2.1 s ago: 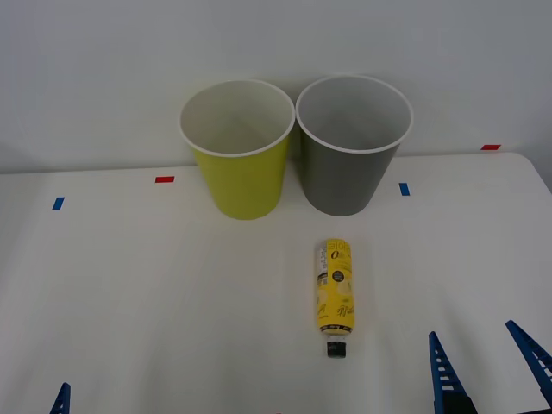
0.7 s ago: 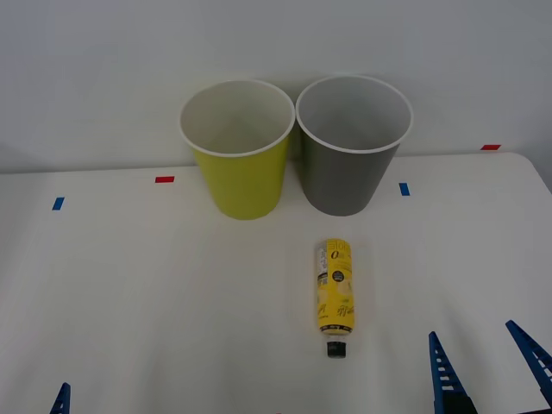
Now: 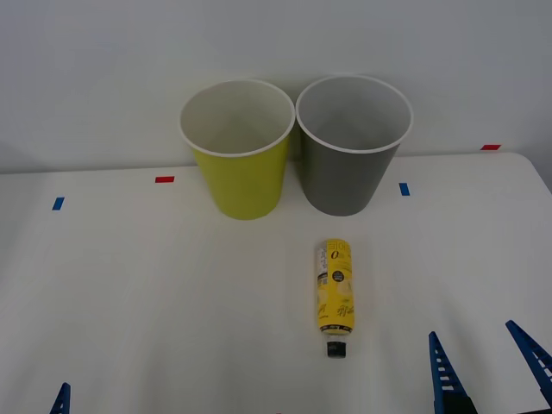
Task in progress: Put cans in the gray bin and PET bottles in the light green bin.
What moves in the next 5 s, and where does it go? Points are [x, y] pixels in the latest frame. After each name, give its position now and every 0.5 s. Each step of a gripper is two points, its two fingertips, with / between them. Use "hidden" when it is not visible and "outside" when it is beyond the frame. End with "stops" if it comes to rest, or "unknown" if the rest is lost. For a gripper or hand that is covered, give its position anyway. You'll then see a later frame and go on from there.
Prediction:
robot's right gripper: [436, 337]/[507, 326] [435, 337]/[506, 326] [418, 331]/[486, 319] [407, 326]/[473, 313] [391, 297]/[451, 282] [385, 280]/[443, 268] [375, 265]/[435, 257] [366, 269]/[424, 256] [361, 269]/[418, 256] [340, 261]/[394, 251] [334, 259]/[386, 259]

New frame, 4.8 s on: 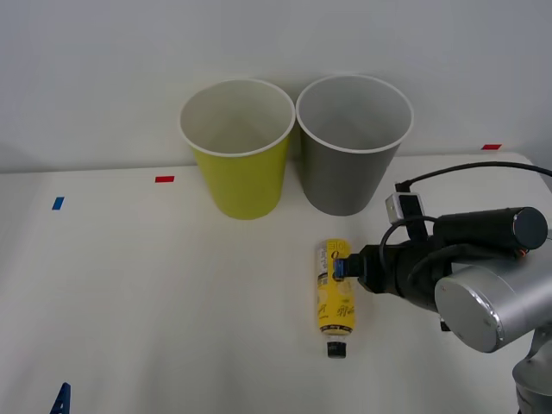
yellow-labeled PET bottle: [335, 295] [335, 295] [335, 295] [335, 295] [335, 295] [335, 295] [335, 295] [335, 295] [335, 295] [340, 294] [343, 279]
robot's right gripper: [336, 261]/[389, 260] [334, 261]/[385, 260] [322, 260]/[373, 264] [313, 257]/[363, 263] [307, 259]/[356, 268] [307, 261]/[356, 270] [308, 260]/[357, 269] [308, 263]/[358, 270] [321, 266]/[344, 269] [329, 266]/[337, 267] [331, 253]/[339, 253]

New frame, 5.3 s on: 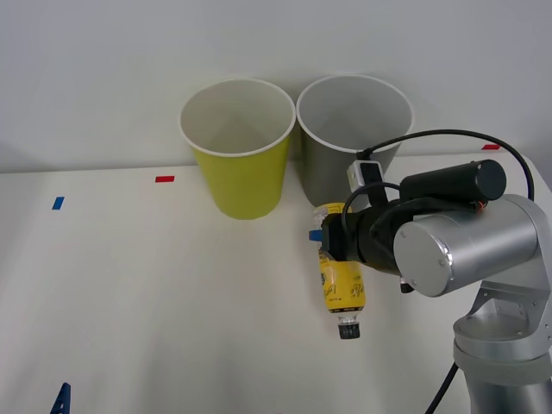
yellow-labeled PET bottle: [339, 266] [346, 237] [334, 190] [320, 141] [285, 88] [248, 43] [227, 24] [227, 25] [232, 27] [235, 26] [240, 30]
robot's right gripper: [323, 235]/[331, 235] [326, 204]/[335, 203] [325, 157]/[335, 156] [302, 99]/[314, 98] [264, 45]/[277, 43] outside outside outside outside outside outside

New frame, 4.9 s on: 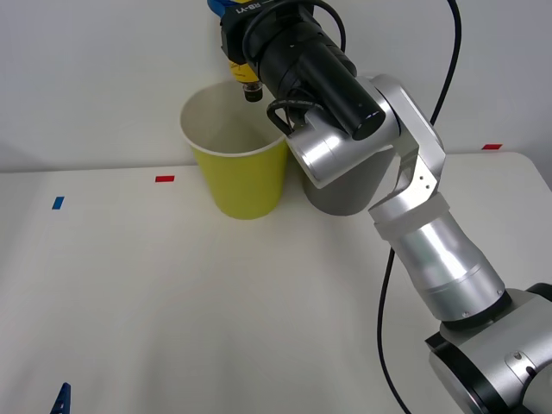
yellow-labeled PET bottle: [240, 30] [236, 29] [234, 55] [243, 130] [238, 138] [235, 143] stops
robot's right gripper: outside outside outside outside [191, 5]/outside [250, 39]/[322, 25] [322, 107]/[393, 90] [369, 166]/[441, 143] [407, 226]/[479, 203] [425, 279]/[492, 264] [435, 323]/[505, 302]

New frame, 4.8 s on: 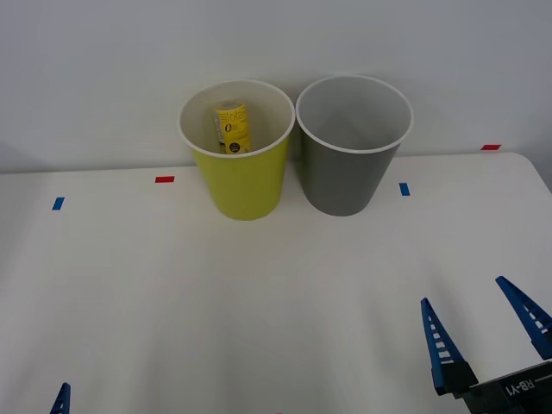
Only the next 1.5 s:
robot's right gripper: [429, 303]/[497, 283] [434, 343]/[506, 324] [432, 351]/[504, 332] [432, 351]/[504, 332]

